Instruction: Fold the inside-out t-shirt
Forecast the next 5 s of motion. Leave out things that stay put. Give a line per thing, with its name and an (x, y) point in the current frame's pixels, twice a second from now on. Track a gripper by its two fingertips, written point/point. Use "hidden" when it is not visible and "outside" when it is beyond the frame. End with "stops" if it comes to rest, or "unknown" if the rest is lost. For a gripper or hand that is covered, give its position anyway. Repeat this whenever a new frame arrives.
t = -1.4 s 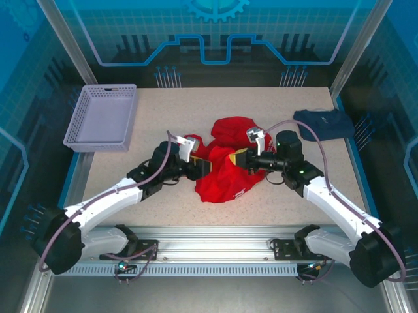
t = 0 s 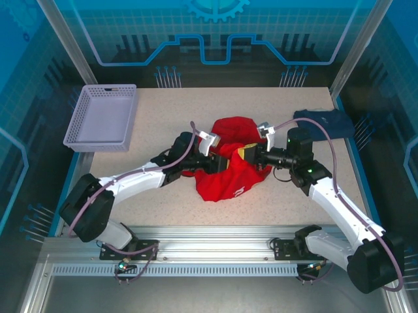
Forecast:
robot's left gripper: (223, 160)/(229, 162) (226, 160)/(226, 160) (207, 151)/(207, 151) (205, 160)/(205, 160) (213, 161)/(213, 161) (208, 160)/(218, 166) (224, 161)/(227, 164) (226, 164)/(228, 169) (225, 162)/(230, 166) (228, 166)/(228, 166) (214, 158)/(214, 158)
robot's right gripper: (240, 150)/(240, 150) (245, 149)/(245, 149) (254, 138)/(254, 138) (249, 140)/(249, 140) (240, 148)/(240, 148) (239, 148)/(239, 148) (240, 149)/(240, 149) (246, 150)/(246, 150) (244, 150)/(244, 150) (246, 150)/(246, 150) (243, 149)/(243, 149)

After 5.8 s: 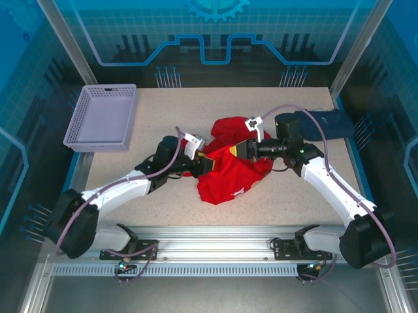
robot's left gripper: (211, 159)/(215, 162) (217, 167)/(217, 167) (216, 167)/(216, 167) (215, 167)/(215, 167) (213, 168)/(213, 168) (213, 167)/(213, 167) (212, 166)/(212, 166) (203, 159)/(208, 165) (204, 163)/(213, 172) (222, 165)/(222, 165) (217, 162)/(217, 162)
robot's right gripper: (231, 150)/(231, 150) (247, 154)/(247, 154) (253, 156)/(256, 156) (231, 163)/(239, 154) (220, 154)/(225, 148) (216, 155)/(219, 153) (218, 156)/(218, 156) (214, 150)/(214, 150) (212, 149)/(212, 149) (226, 144)/(228, 143) (233, 157)/(240, 152)

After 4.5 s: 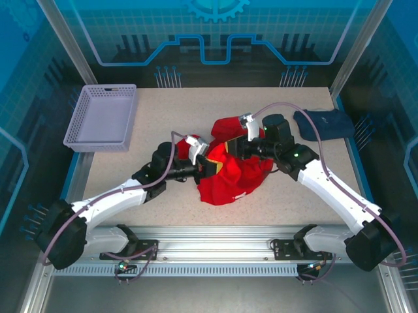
robot's left gripper: (222, 165)/(222, 165) (217, 162)/(217, 162) (215, 163)/(215, 163) (198, 157)/(206, 162) (207, 161)/(214, 168) (223, 161)/(224, 162) (224, 159)/(224, 159) (220, 161)/(220, 161) (212, 156)/(218, 160) (196, 170)/(209, 179) (206, 173)/(218, 183)
robot's right gripper: (226, 144)/(229, 143) (233, 157)/(240, 152) (228, 164)/(228, 164) (229, 157)/(229, 157) (227, 156)/(227, 156) (228, 157)/(229, 157) (232, 160)/(237, 156) (224, 167)/(231, 159) (225, 162)/(225, 161) (229, 157)/(229, 157) (230, 155)/(230, 155)

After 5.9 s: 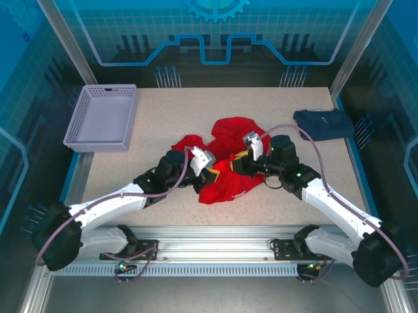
robot's left gripper: (219, 173)/(219, 173) (212, 174)/(212, 174) (209, 171)/(211, 174) (199, 166)/(210, 177) (214, 172)/(219, 178) (209, 170)/(209, 170) (187, 170)/(195, 170) (199, 170)/(208, 173) (197, 165)/(201, 167) (200, 163)/(200, 163) (198, 153)/(198, 153)
robot's right gripper: (230, 161)/(234, 158) (226, 167)/(230, 157) (228, 161)/(228, 161) (228, 154)/(228, 154) (227, 152)/(227, 152) (231, 162)/(231, 162) (227, 161)/(227, 161) (226, 158)/(226, 158) (227, 157)/(227, 157) (227, 157)/(227, 157) (229, 146)/(229, 145)

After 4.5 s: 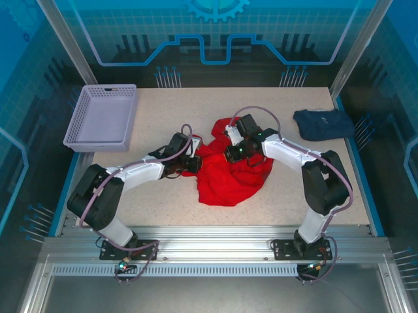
red t-shirt with bear print: (227, 163) (226, 162) (225, 161) (223, 160) (220, 158) (213, 159) (210, 157) (201, 142) (202, 159) (202, 166) (201, 167)
robot's left gripper: (200, 163)/(200, 163) (198, 153)/(198, 153) (196, 160)/(196, 160) (197, 167)/(197, 167) (168, 154)/(168, 154) (157, 152)/(157, 152) (151, 146)/(151, 146) (126, 111)/(126, 111) (133, 118)/(133, 118) (142, 132)/(142, 132) (144, 131)/(144, 131)
robot's right gripper: (227, 157)/(227, 157) (229, 146)/(229, 146) (228, 141)/(228, 141) (224, 139)/(224, 139) (237, 147)/(246, 144) (243, 157)/(254, 156) (250, 144)/(250, 144) (274, 115)/(274, 115) (273, 139)/(274, 139) (264, 159)/(272, 160) (254, 174)/(267, 172)

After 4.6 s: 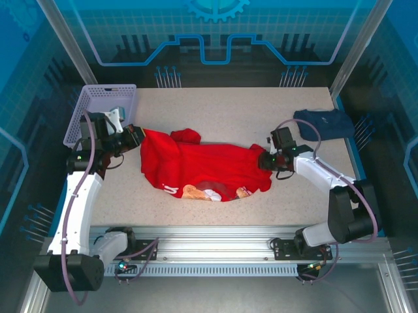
red t-shirt with bear print: (202, 167) (201, 167) (201, 167) (202, 166) (202, 165) (204, 138) (209, 125) (215, 135) (215, 143) (206, 151) (198, 159)
robot's left gripper: (143, 132)/(143, 132) (144, 132)/(144, 132) (139, 131)/(139, 131) (138, 131)/(138, 131) (138, 130)/(138, 130) (120, 104)/(120, 104) (50, 81)/(50, 81) (62, 32)/(62, 32) (153, 62)/(159, 61) (156, 106)/(169, 100) (162, 140)/(174, 134)
robot's right gripper: (261, 163)/(271, 164) (255, 175)/(269, 173) (265, 161)/(274, 160) (268, 161)/(274, 162) (270, 160)/(270, 160) (298, 94)/(298, 94) (365, 78)/(365, 78) (361, 66)/(362, 66) (283, 78)/(287, 79) (250, 115)/(258, 115) (254, 133)/(259, 135)

